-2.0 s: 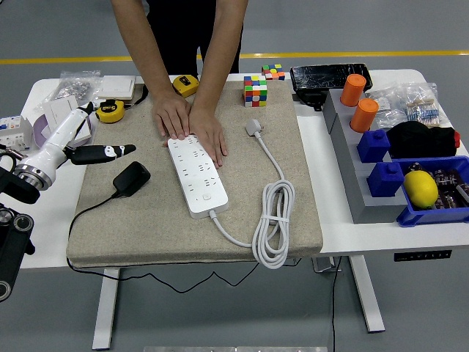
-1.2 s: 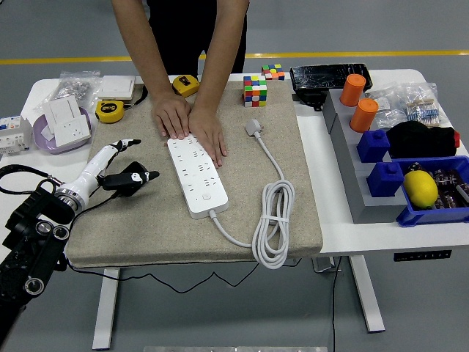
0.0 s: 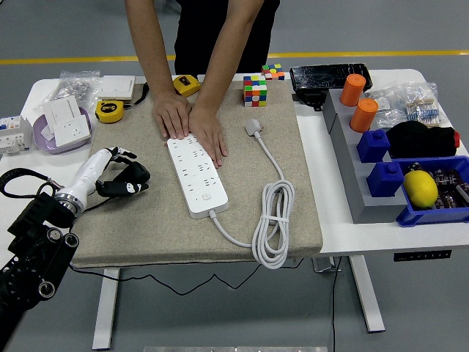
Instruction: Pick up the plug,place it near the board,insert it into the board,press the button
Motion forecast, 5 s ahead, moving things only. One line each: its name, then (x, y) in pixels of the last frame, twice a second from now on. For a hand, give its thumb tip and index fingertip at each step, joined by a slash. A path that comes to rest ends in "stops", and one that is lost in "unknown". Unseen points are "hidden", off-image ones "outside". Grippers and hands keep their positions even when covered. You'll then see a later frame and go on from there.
black power adapter plug: (132, 178) (133, 179) (129, 176) (136, 164) (161, 165) (177, 174) (175, 171) (172, 171) (170, 171) stops
white and black robot hand: (148, 186)/(136, 156) (144, 187)/(133, 166) (141, 183)/(126, 165) (147, 172)/(133, 153) (169, 175)/(161, 152) (182, 182)/(179, 159) (180, 180)/(177, 157) (178, 180)/(174, 157) (176, 181)/(172, 157) (176, 183)/(173, 159) (176, 185)/(175, 159)

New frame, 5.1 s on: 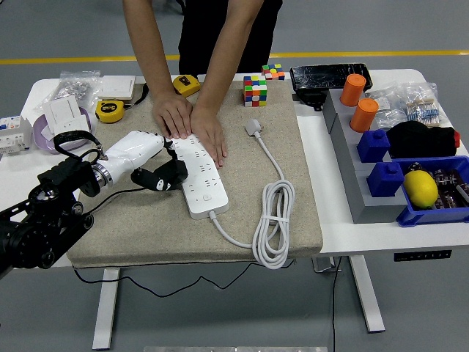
white and black robot hand: (176, 186)/(176, 159) (177, 185)/(180, 156) (182, 187)/(187, 150) (193, 165)/(190, 127) (185, 150)/(176, 129) (175, 168)/(166, 156) (185, 178)/(176, 162) (193, 177)/(184, 157) (198, 177)/(190, 157) (205, 180)/(197, 159) (214, 185)/(206, 162)

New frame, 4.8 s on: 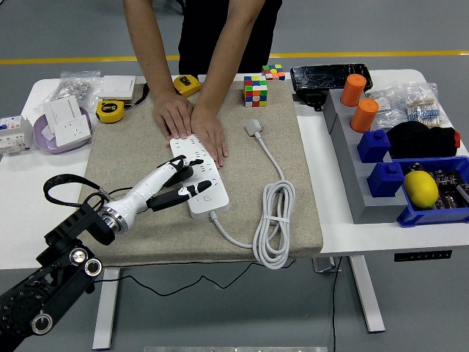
white and black robot hand: (211, 183)/(203, 161) (218, 186)/(210, 162) (224, 182)/(218, 157) (221, 175)/(210, 142) (204, 210)/(210, 175) (199, 219)/(215, 196) (194, 218)/(209, 196) (193, 220)/(210, 197) (195, 216)/(212, 191) (212, 184)/(224, 161) (209, 178)/(202, 134)

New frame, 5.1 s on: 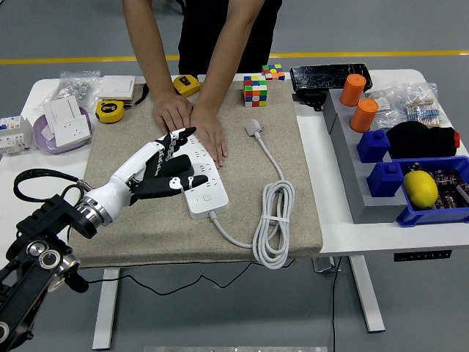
white and black robot hand: (207, 178)/(196, 129) (200, 208)/(212, 168) (193, 214)/(208, 188) (193, 221)/(208, 197) (196, 219)/(211, 194) (195, 219)/(210, 194) (194, 221)/(209, 196) (198, 209)/(213, 185) (211, 175)/(223, 156) (214, 133)/(210, 103) (202, 158)/(194, 122)

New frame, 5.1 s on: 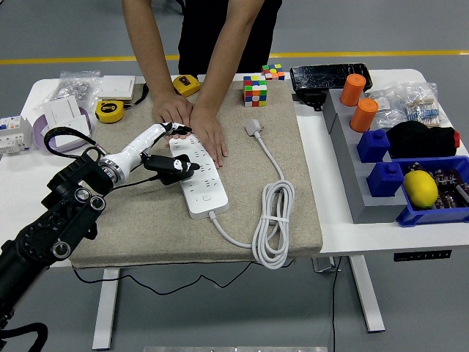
black power adapter plug: (175, 169) (175, 169) (175, 169) (175, 168) (168, 162) (148, 162) (133, 171) (132, 176) stops
white and black robot hand: (199, 166)/(191, 130) (188, 177)/(183, 141) (186, 182)/(180, 154) (186, 177)/(176, 155) (178, 172)/(169, 149) (159, 170)/(148, 148) (144, 178)/(132, 157) (149, 162)/(136, 143) (99, 119)/(100, 94) (49, 99)/(66, 81) (25, 101)/(52, 101)
human hand on the left: (193, 117)/(189, 134) (193, 117)/(189, 134) (193, 117)/(189, 134) (193, 117)/(189, 134) (193, 117)/(189, 134) (191, 115)/(188, 132) (167, 71)/(167, 82) outside outside outside outside
human hand on the right: (167, 144)/(212, 164) (167, 144)/(212, 164) (167, 144)/(212, 164) (167, 144)/(212, 164) (167, 144)/(212, 164) (167, 144)/(215, 164) (182, 89)/(212, 112) outside outside outside outside

